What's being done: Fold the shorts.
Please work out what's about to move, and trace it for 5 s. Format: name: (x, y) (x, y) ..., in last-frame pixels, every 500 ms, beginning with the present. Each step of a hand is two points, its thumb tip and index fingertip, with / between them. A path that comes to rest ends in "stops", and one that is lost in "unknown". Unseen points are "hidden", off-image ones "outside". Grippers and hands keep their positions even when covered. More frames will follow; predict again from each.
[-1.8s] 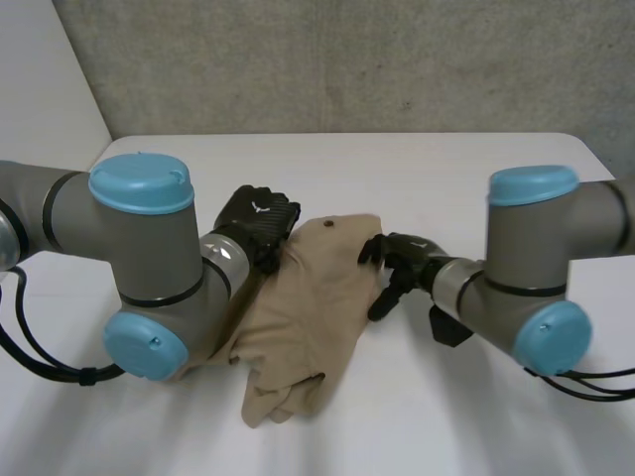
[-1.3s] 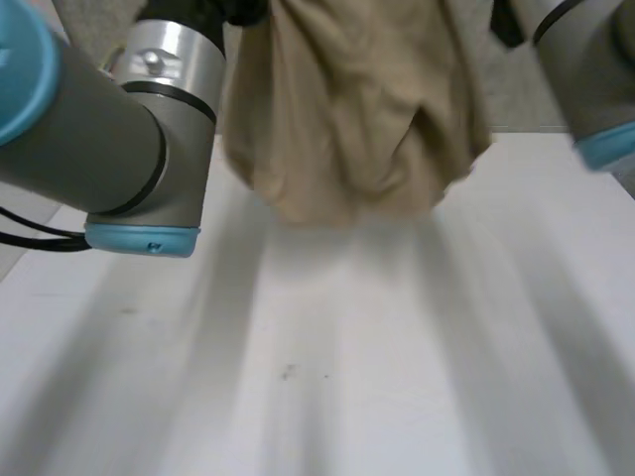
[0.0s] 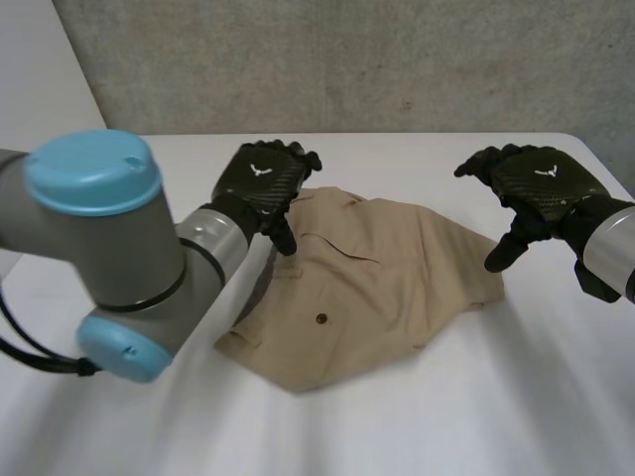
khaki shorts: (355, 283) (325, 243) (296, 204) (304, 196) (361, 238) (375, 286) (378, 283) (391, 270) (404, 258) (400, 254) (375, 174)
left robot hand: (289, 250)/(317, 166) (261, 189)/(281, 127) (234, 128)/(244, 88) (289, 167)/(312, 130) (435, 310)/(500, 239) (414, 265)/(499, 147) (289, 227)/(321, 135) (267, 220)/(290, 160) (245, 214)/(259, 185) (218, 211)/(229, 190) (220, 229)/(231, 206)
right robot hand: (491, 266)/(457, 174) (493, 279)/(460, 193) (495, 293)/(463, 213) (510, 293)/(481, 216) (540, 274)/(516, 194) (528, 270)/(505, 185) (459, 270)/(438, 179) (476, 245)/(451, 178) (493, 221)/(463, 176) (520, 216)/(485, 182) (522, 146)/(494, 119)

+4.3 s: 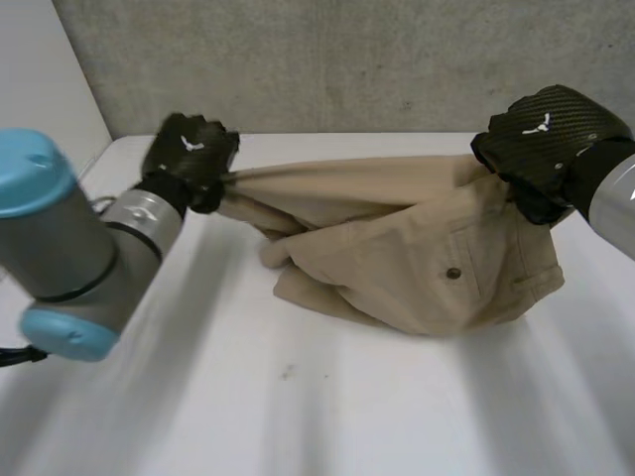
khaki shorts: (405, 241) (394, 274) (347, 25) (353, 161) (359, 297) (359, 297) (359, 297) (359, 297) (359, 294) (356, 291) (358, 299)
left robot hand: (216, 199)/(228, 178) (220, 229)/(231, 206) outside outside (203, 306)/(221, 233) (210, 338)/(226, 273) (216, 369)/(231, 313) (222, 400)/(236, 353) (224, 366)/(237, 332) (221, 326)/(232, 300) (216, 283)/(224, 260)
right robot hand: (522, 206)/(488, 171) (517, 230)/(480, 198) (531, 20)/(516, 0) (528, 148)/(493, 92) (526, 276)/(469, 183) (517, 310)/(472, 234) (508, 344)/(475, 285) (499, 379)/(477, 336) (503, 378)/(480, 328) (501, 390)/(475, 336) (499, 353)/(473, 305)

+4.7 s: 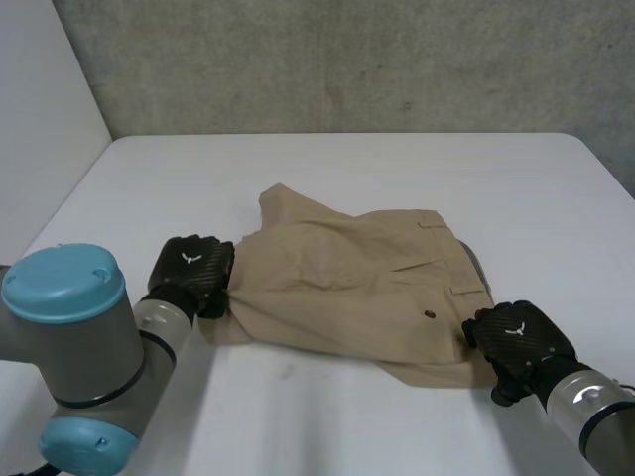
khaki shorts: (354, 290) (361, 306) (367, 322) (368, 329) (359, 322) (359, 322) (358, 322) (363, 320) (366, 318) (333, 292) (280, 249)
left robot hand: (219, 308)/(228, 285) (213, 266)/(222, 243) (207, 224)/(215, 202) (215, 199)/(226, 157) (244, 200)/(263, 107) (281, 421)/(307, 325) (274, 412)/(293, 359) (290, 414)/(318, 319) (312, 451)/(342, 342) (253, 335)/(272, 261) (145, 109)/(155, 76)
right robot hand: (499, 399)/(471, 343) (499, 323)/(475, 280) (499, 248)/(478, 216) (492, 202)/(472, 160) (473, 200)/(451, 115) (549, 329)/(501, 260) (534, 310)/(513, 280) (543, 286)/(532, 267) (544, 281)/(534, 262) (570, 212)/(561, 191) (618, 97)/(611, 71)

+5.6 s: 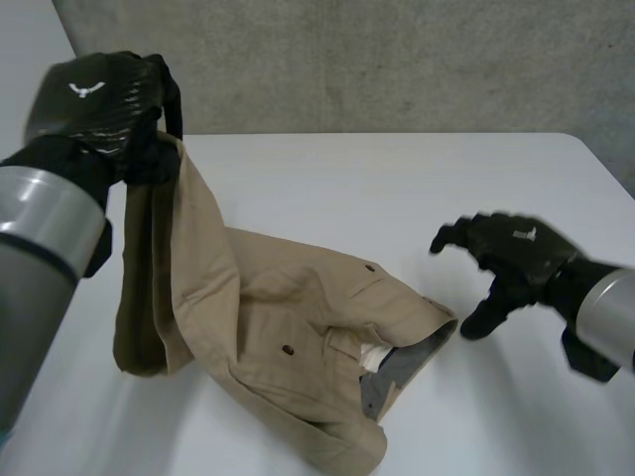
khaki shorts: (270, 319) (263, 311) (256, 303) (290, 175) (356, 239) (368, 251) (367, 248) (367, 247) (365, 242) (364, 258) (371, 286)
left robot hand: (170, 162)/(176, 138) (182, 168)/(188, 144) (193, 174)/(199, 150) outside (241, 145)/(247, 119) (262, 129)/(267, 38) (257, 246)/(269, 157) (256, 329)/(268, 271) (247, 276)/(253, 244) (228, 236)/(234, 206) (235, 273)/(248, 226)
right robot hand: (468, 331)/(435, 249) (417, 343)/(388, 279) (366, 355)/(342, 308) (517, 77)/(503, 50) (473, 130)/(457, 100) (442, 164)/(419, 92) (475, 248)/(448, 180) (503, 301)/(480, 259) (516, 261)/(506, 240) (518, 235)/(508, 214) (493, 263)/(485, 242)

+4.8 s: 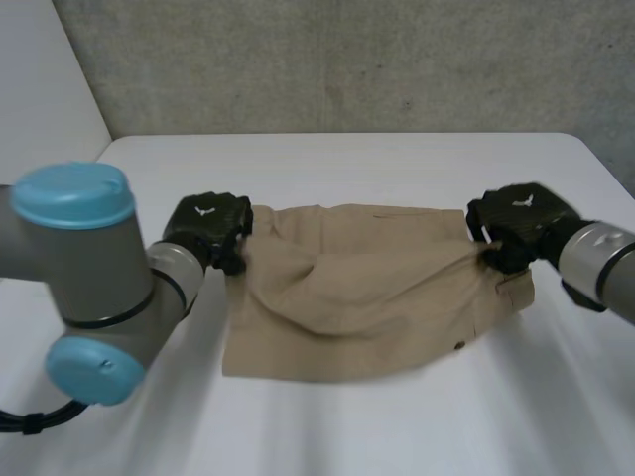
khaki shorts: (367, 289) (374, 283) (375, 283) (372, 278) (374, 237) (376, 196) (374, 147) (356, 64) (342, 189) (340, 236) (340, 252)
left robot hand: (237, 267)/(247, 238) (238, 294)/(254, 232) (259, 350)/(277, 301) (255, 310)/(266, 266) (228, 226)/(237, 183) (201, 142)/(207, 101) (180, 75)/(184, 35) outside (236, 247)/(244, 218) (236, 291)/(245, 256) (235, 346)/(247, 302)
right robot hand: (487, 259)/(477, 238) (500, 270)/(493, 249) (501, 281)/(491, 257) (496, 276)/(484, 248) (522, 203)/(512, 171) (549, 130)/(539, 94) (570, 71)/(562, 33) outside (456, 271)/(437, 233) (460, 279)/(438, 238) (465, 290)/(440, 245)

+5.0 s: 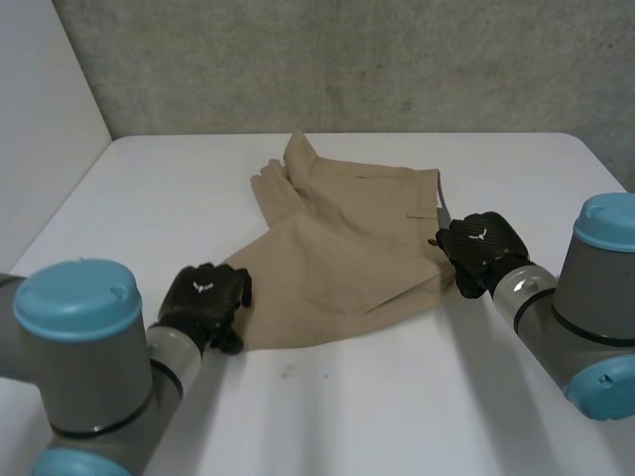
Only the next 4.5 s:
khaki shorts: (340, 252) (338, 252) (338, 249) (341, 203) (358, 171) (363, 190) (354, 238) (351, 287) (349, 325) (349, 325)
left robot hand: (235, 346)/(247, 302) (226, 352)/(238, 314) (220, 342)/(231, 308) (149, 142)/(155, 108) (167, 50)/(171, 20) (198, 141)/(206, 111) (198, 304)/(211, 272) (200, 352)/(222, 296) (212, 344)/(241, 270) (251, 246)/(277, 201)
right robot hand: (465, 290)/(440, 245) (465, 293)/(440, 247) (465, 293)/(440, 247) (522, 148)/(504, 105) (526, 68)/(512, 33) (502, 141)/(483, 107) (482, 288)/(454, 248) (500, 358)/(450, 301) (518, 389)/(453, 315) (508, 347)/(455, 266)

